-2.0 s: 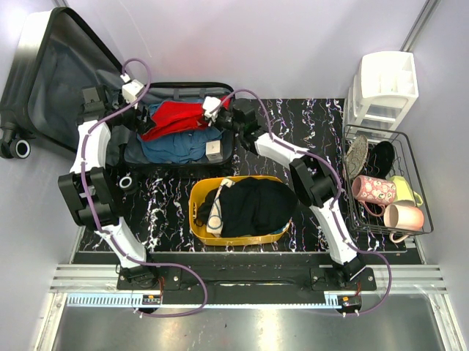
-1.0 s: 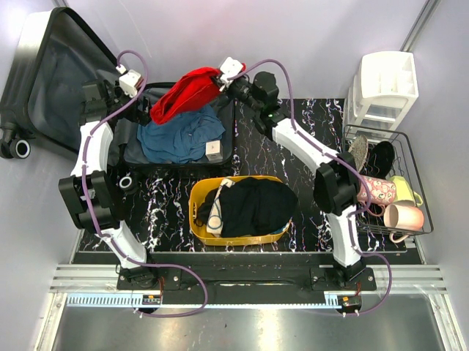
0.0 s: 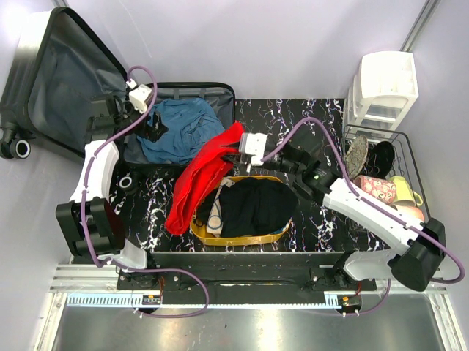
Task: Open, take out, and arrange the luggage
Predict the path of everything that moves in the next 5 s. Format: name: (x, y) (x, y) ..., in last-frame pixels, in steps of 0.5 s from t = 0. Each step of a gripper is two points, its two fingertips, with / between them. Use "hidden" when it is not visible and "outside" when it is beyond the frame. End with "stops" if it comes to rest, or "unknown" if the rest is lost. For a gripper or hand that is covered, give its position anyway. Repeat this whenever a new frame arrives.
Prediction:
red cloth: (201, 175) (221, 197) (222, 197) (226, 197) (234, 198) (241, 199) (241, 198) (239, 193) (237, 194) (238, 205) (241, 209)
robot's left gripper: (151, 118)/(167, 128) (154, 125)/(170, 137) (167, 153)/(181, 159) (186, 180)/(195, 180) (192, 168)/(192, 168) (207, 166)/(207, 166) (203, 163)/(203, 163) (197, 169)/(197, 169) (195, 155)/(195, 155) (192, 173)/(199, 175) (192, 156)/(200, 167)
robot's right gripper: (218, 148)/(218, 146) (253, 196)/(253, 194) (247, 187)/(247, 185) (247, 187)/(247, 186) (251, 186)/(251, 185) (270, 203)/(270, 201) (273, 208)/(273, 207) (270, 210)/(270, 209) (272, 201)/(272, 199) (277, 230)/(274, 209) (286, 229)/(284, 199)

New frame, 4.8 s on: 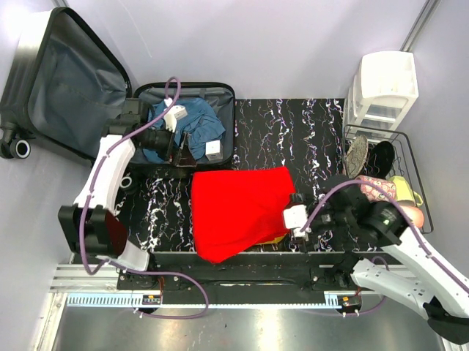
blue garment: (180, 132) (180, 132) (180, 132) (180, 132) (180, 132) (180, 132) (178, 133) (173, 90) (202, 90) (225, 152) (241, 199)
robot's left gripper: (184, 156)/(197, 164) (215, 191)/(217, 206) (221, 195)/(222, 215) (172, 101)/(192, 115) (178, 123)/(196, 131) (185, 130)/(198, 136) (182, 128)/(183, 128) (158, 65)/(160, 66) (194, 65)/(195, 66) (235, 145)/(236, 146) (241, 186)/(241, 188)
robot's right gripper: (290, 240)/(284, 209) (262, 215)/(264, 196) (264, 219)/(265, 200) (259, 191)/(265, 166) (260, 178)/(269, 156) (259, 170)/(268, 149) (258, 168)/(266, 148) (257, 160)/(268, 140) (276, 132)/(296, 117) (296, 131)/(319, 123) (287, 147)/(306, 136)

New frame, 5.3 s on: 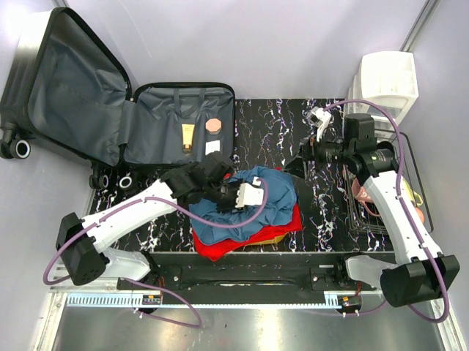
red cloth: (243, 210) (243, 210) (243, 210) (243, 210) (240, 210) (224, 213) (209, 214) (209, 214) (206, 212) (195, 210) (181, 208)
blue garment: (243, 205) (243, 205) (243, 205) (243, 205) (240, 205) (223, 207) (207, 208) (207, 208) (204, 205) (193, 203) (179, 201)
yellow plastic basket: (240, 211) (240, 211) (240, 211) (240, 211) (237, 211) (223, 213) (210, 214) (210, 214) (207, 213) (196, 211) (183, 209)
robot's left gripper: (245, 202)/(244, 211) (227, 175)/(227, 200) (208, 156)/(217, 176) (206, 127)/(217, 147) (197, 122)/(209, 136) (183, 116)/(196, 128) (173, 120)/(186, 131) (164, 179)/(172, 188) (168, 185)/(172, 189) (151, 164)/(164, 174) (139, 117)/(158, 129)
robot's right gripper: (282, 169)/(293, 157) (271, 192)/(274, 178) (268, 211)/(271, 191) (309, 189)/(316, 168) (298, 217)/(295, 196) (273, 222)/(269, 201) (259, 223)/(257, 204) (259, 224)/(258, 205) (256, 227)/(256, 209) (243, 223)/(243, 207) (231, 220)/(231, 204)

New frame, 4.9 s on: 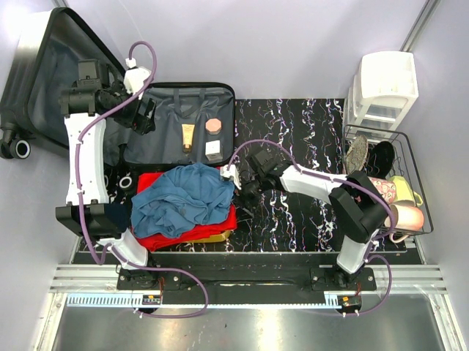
red cloth: (183, 208) (164, 209) (143, 210) stops
blue garment: (182, 201) (163, 202) (143, 203) (140, 204) stops
yellow plastic basket: (185, 209) (168, 210) (148, 211) (146, 211) stops
white drawer organizer: (381, 94) (381, 94) (381, 94) (381, 94) (381, 94) (381, 94) (381, 94) (361, 98) (323, 105) (288, 112) (283, 116)
robot's left gripper: (135, 116)/(155, 128) (168, 128)/(184, 139) (174, 120)/(190, 128) (175, 120)/(191, 132) (187, 115)/(201, 127) (188, 118)/(202, 131) (187, 117)/(202, 129) (184, 116)/(200, 128) (183, 113)/(199, 124) (181, 122)/(198, 126) (199, 141)/(216, 142)
robot's right gripper: (233, 221)/(233, 205) (219, 219)/(219, 203) (195, 222)/(195, 205) (237, 176)/(245, 159) (325, 82)/(347, 77) (348, 87)/(365, 87) (352, 92)/(367, 91) (355, 91)/(356, 91) (316, 99)/(316, 99) (283, 121)/(283, 121) (285, 127)/(285, 127)

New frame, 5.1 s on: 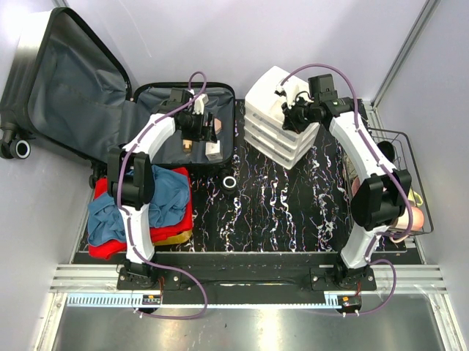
small white box: (213, 150) (214, 150) (213, 147) (224, 156) (243, 178) (251, 190) (256, 197) (256, 197) (256, 197) (266, 144) (274, 100)
robot's left gripper: (200, 140)/(216, 141) (205, 148)/(221, 149) (207, 150)/(219, 151) (213, 142)/(222, 150) (250, 188)/(251, 201) (251, 180)/(253, 202) (204, 118)/(217, 139) (196, 122)/(211, 138) (195, 122)/(210, 138) (192, 122)/(207, 137) (191, 118)/(206, 132)
robot's right gripper: (286, 127)/(286, 127) (292, 136)/(297, 129) (286, 138)/(301, 122) (280, 119)/(297, 103) (308, 114)/(330, 107) (304, 138)/(323, 127) (264, 184)/(266, 163) (257, 202)/(255, 181) (257, 203)/(255, 189) (250, 175)/(250, 162) (270, 98)/(277, 84)

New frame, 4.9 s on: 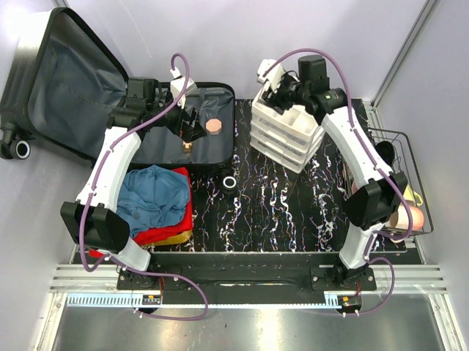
small white box: (274, 101) (274, 98) (276, 94) stops
pink octagonal compact: (213, 126) (213, 126) (213, 126) (213, 126) (213, 126) (214, 129) (216, 134) (216, 140) (217, 140) (227, 138) (267, 190)
robot's left gripper: (191, 119)/(206, 133) (186, 118)/(203, 131) (182, 124)/(200, 133) (191, 112)/(208, 119) (204, 117)/(219, 128) (208, 118)/(220, 132) (211, 138)/(216, 150) (210, 138)/(216, 151) (211, 138)/(217, 150) (221, 122)/(227, 138) (264, 182)/(264, 198)
robot's right gripper: (266, 103)/(273, 89) (269, 101)/(276, 89) (272, 97)/(282, 81) (268, 94)/(283, 74) (270, 101)/(286, 82) (271, 102)/(287, 82) (272, 102)/(288, 83) (272, 106)/(288, 86) (275, 109)/(290, 89) (281, 116)/(299, 99) (312, 118)/(335, 105)

